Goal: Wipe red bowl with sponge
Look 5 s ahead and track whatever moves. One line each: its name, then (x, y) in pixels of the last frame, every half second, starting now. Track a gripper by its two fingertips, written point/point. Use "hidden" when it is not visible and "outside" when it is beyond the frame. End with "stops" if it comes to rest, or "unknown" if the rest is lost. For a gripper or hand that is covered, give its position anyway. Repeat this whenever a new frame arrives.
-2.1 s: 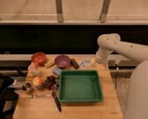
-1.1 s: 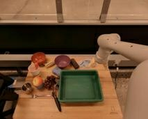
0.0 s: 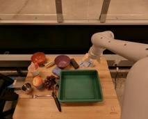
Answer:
robot's right gripper: (84, 61)/(99, 62) (76, 58)/(90, 57) (76, 58)/(90, 57) (65, 62)/(78, 59) (54, 68)/(67, 63) (54, 68)/(67, 63) (54, 70)/(67, 66) (55, 71)/(68, 67) (55, 73)/(68, 69) (53, 73)/(65, 69) (52, 73)/(61, 70)

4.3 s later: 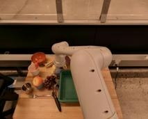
blue sponge: (58, 72) (57, 72) (57, 71) (58, 71) (55, 64) (51, 57) (46, 50) (44, 49) (42, 50) (38, 54) (35, 57)
robot's right gripper: (54, 73)/(66, 69) (51, 73)/(63, 69) (54, 73)/(60, 70) (58, 69)/(59, 68) (61, 60)/(61, 60) (55, 50)/(55, 50) (46, 46)/(47, 46) (46, 46)/(47, 46) (41, 46)/(41, 46) (36, 51)/(36, 50) (36, 53)/(36, 53)

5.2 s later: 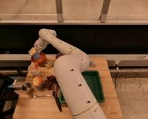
blue sponge: (36, 56) (37, 55) (36, 56) (40, 55) (40, 55) (36, 56) (31, 59) (30, 58) (29, 58) (34, 58) (35, 58)
red bowl: (39, 59) (39, 59) (39, 59) (39, 59) (39, 59) (39, 59) (36, 59) (36, 60) stops
robot's right gripper: (36, 52)/(37, 52) (37, 52)/(38, 51) (36, 52)/(36, 52) (40, 53)/(40, 52) (40, 51)/(40, 51) (37, 52)/(37, 52) (31, 54)/(31, 54) (29, 54)/(30, 54) (27, 54)/(28, 54) (34, 53)/(35, 53) (35, 54)/(36, 54)

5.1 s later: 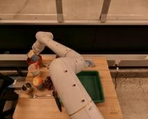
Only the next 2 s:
blue sponge: (35, 58) (31, 58) (33, 57) (34, 58) (31, 59)
robot's right gripper: (34, 54)/(35, 54) (30, 55)/(31, 55) (32, 54)/(33, 53) (35, 54)/(36, 54) (31, 55)/(31, 55)

